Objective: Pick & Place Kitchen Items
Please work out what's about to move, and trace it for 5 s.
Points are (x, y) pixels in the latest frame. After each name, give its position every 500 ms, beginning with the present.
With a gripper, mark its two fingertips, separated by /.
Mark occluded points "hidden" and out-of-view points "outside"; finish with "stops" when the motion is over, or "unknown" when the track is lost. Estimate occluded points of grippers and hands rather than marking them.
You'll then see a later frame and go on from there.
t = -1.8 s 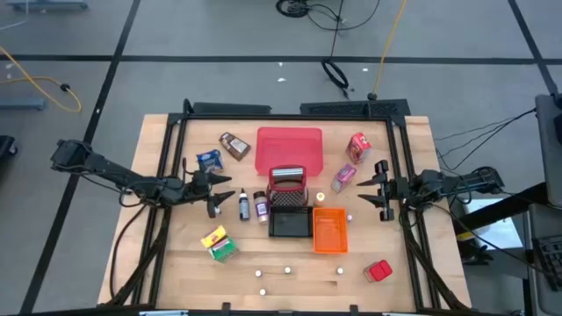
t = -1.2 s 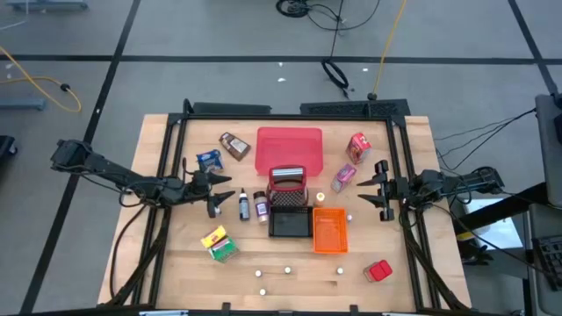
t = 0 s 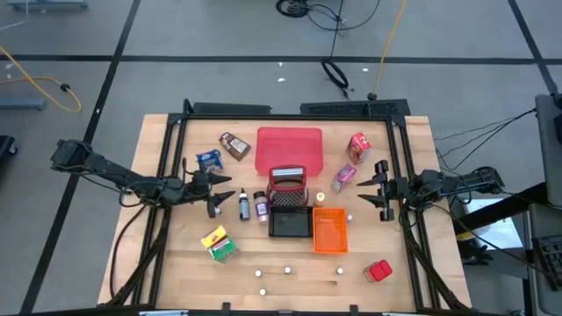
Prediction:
robot's right gripper: (356, 196)/(355, 187) (356, 196)/(355, 187) (356, 195)/(355, 187) (359, 168)/(362, 161) (368, 129)/(374, 123) (366, 122)/(372, 117) (364, 136)/(373, 129) (359, 146)/(371, 138) (354, 152)/(366, 143) stops

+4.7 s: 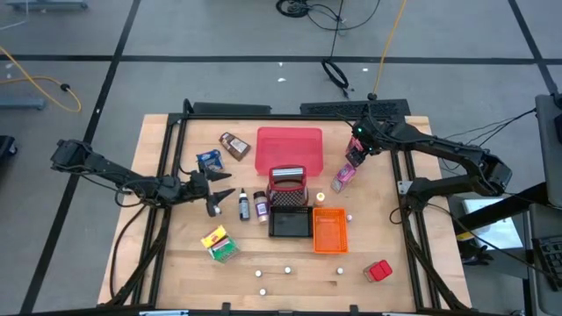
red carton: (357, 148) (357, 148) (357, 148) (355, 147) (352, 146) (346, 144) (329, 137) (316, 133) stops
robot's right gripper: (354, 153)/(365, 144) (354, 153)/(365, 144) (354, 152)/(365, 144) (357, 151)/(363, 146) (358, 150)/(362, 147) (350, 142)/(354, 139) (334, 136)/(337, 133) (319, 135)/(322, 131) (314, 133)/(317, 130) (315, 132)/(318, 129) (317, 133)/(322, 128)

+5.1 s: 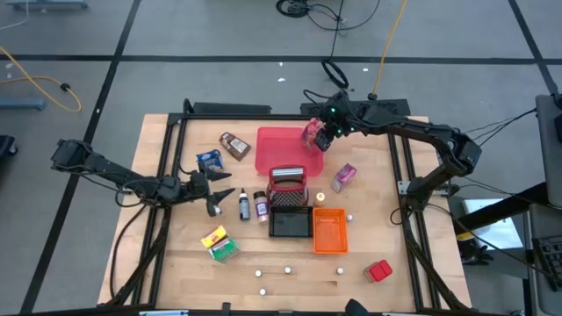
robot's right gripper: (317, 134)/(323, 128) (316, 136)/(324, 127) (323, 141)/(329, 131) (334, 162)/(336, 149) (342, 178)/(341, 164) (347, 180)/(342, 166) (348, 180)/(343, 166) (350, 184)/(344, 172) (345, 185)/(339, 172) (342, 183)/(336, 171) (341, 183)/(335, 171)

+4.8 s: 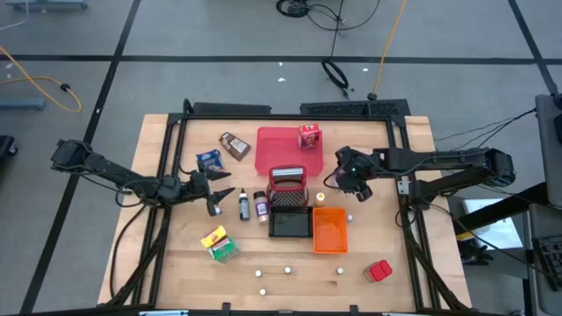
pink-purple carton: (344, 177) (345, 177) (345, 177) (344, 177) (342, 176) (342, 176) (341, 172) (341, 168) (332, 156) (320, 148) (313, 144)
robot's right gripper: (341, 183)/(335, 171) (341, 181)/(336, 169) (342, 182)/(337, 170) (339, 181)/(335, 169) (339, 181)/(335, 169) (338, 178)/(336, 171) (338, 178)/(336, 171) (335, 170)/(334, 163) (329, 155)/(328, 147) (320, 150)/(320, 142) (312, 143)/(313, 136)

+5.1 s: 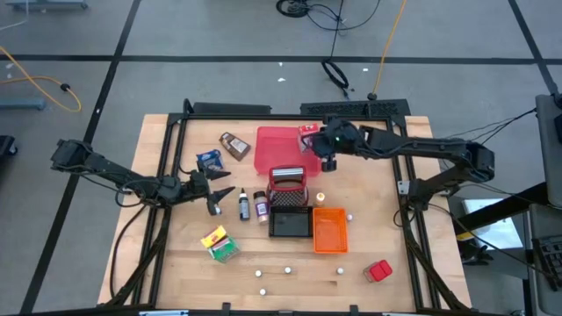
pink-purple carton: (312, 143) (312, 142) (311, 144) (310, 145) (300, 150) (285, 155) (279, 157) stops
robot's right gripper: (312, 145)/(312, 137) (312, 142)/(312, 135) (310, 143)/(311, 136) (309, 142)/(310, 135) (310, 144)/(311, 132) (314, 148)/(315, 136) (320, 149)/(322, 137) (339, 170)/(341, 158) (332, 200)/(333, 188) (327, 204)/(328, 193) (325, 204)/(326, 193)

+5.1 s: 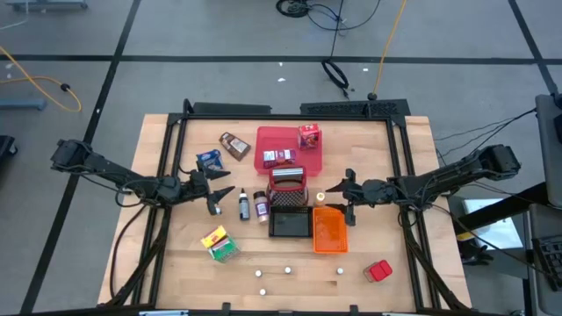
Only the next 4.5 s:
small white-capped bottle: (319, 201) (319, 201) (319, 200) (319, 198) (322, 196) (329, 197) (336, 213) stops
robot's right gripper: (325, 203)/(326, 192) (321, 203)/(322, 192) (317, 200)/(319, 190) (318, 197)/(318, 191) (320, 193)/(321, 187) (329, 196)/(329, 190) (336, 212)/(335, 206) stops

